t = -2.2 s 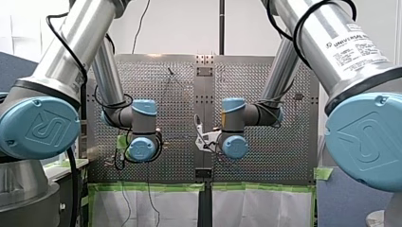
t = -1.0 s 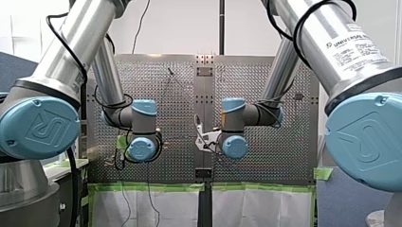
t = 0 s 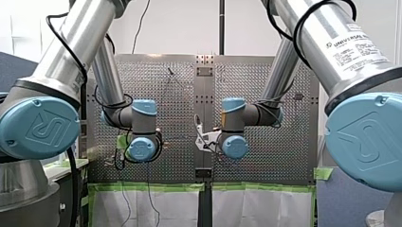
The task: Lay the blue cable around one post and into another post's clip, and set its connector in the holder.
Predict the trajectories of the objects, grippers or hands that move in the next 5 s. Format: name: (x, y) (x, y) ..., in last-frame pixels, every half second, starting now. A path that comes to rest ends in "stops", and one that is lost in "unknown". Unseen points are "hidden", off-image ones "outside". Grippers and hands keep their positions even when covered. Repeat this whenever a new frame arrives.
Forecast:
blue cable: (162, 172) (162, 172) (162, 172) (162, 173) (162, 174) (162, 174) (159, 173) (155, 172) (160, 161) (162, 150) (159, 140)
robot's left gripper: (158, 138) (158, 138) (158, 138) (159, 141) (158, 144) (158, 144) (158, 144) (147, 146) (155, 126) (155, 105) (155, 83)
robot's right gripper: (218, 135) (218, 135) (218, 135) (217, 138) (217, 142) (217, 142) (217, 142) (213, 136) (208, 109) (207, 87) (207, 74)

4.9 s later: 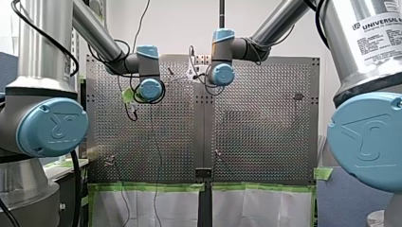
blue cable: (160, 142) (160, 135) (162, 131) (161, 130) (161, 129) (161, 130) (161, 132) (161, 135) (165, 134) (170, 134) (176, 135)
robot's left gripper: (155, 88) (151, 66) (154, 66) (150, 60) (153, 59) (156, 68) (156, 66) (157, 76) stops
robot's right gripper: (207, 76) (207, 66) (209, 59) (215, 55) (217, 42) (216, 48) (218, 60) (226, 71) (239, 81) (257, 101) (253, 126)

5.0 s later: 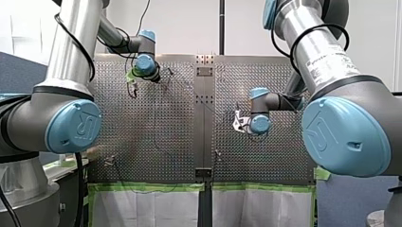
blue cable: (176, 135) (178, 136) (180, 138) (182, 139) (181, 140) (180, 141) (179, 143) (179, 145) (178, 148) (180, 149) (183, 148)
robot's right gripper: (253, 126) (259, 153) (266, 181) (272, 192) (277, 198) (279, 206) (281, 224) outside outside (273, 216) (267, 200)

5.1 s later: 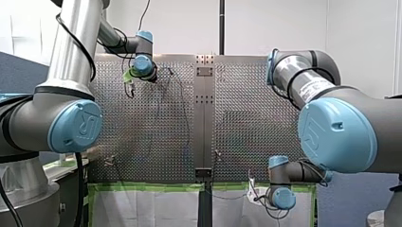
blue cable: (183, 148) (185, 144) (186, 139) stops
robot's right gripper: (267, 196) (263, 174) (264, 155) (267, 144) (267, 154) stops

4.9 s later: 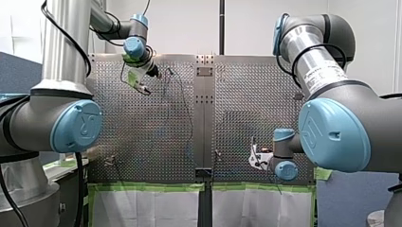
robot's left gripper: (155, 74) (147, 70) (142, 63) (149, 52) (159, 42) (161, 45) (159, 47) stops

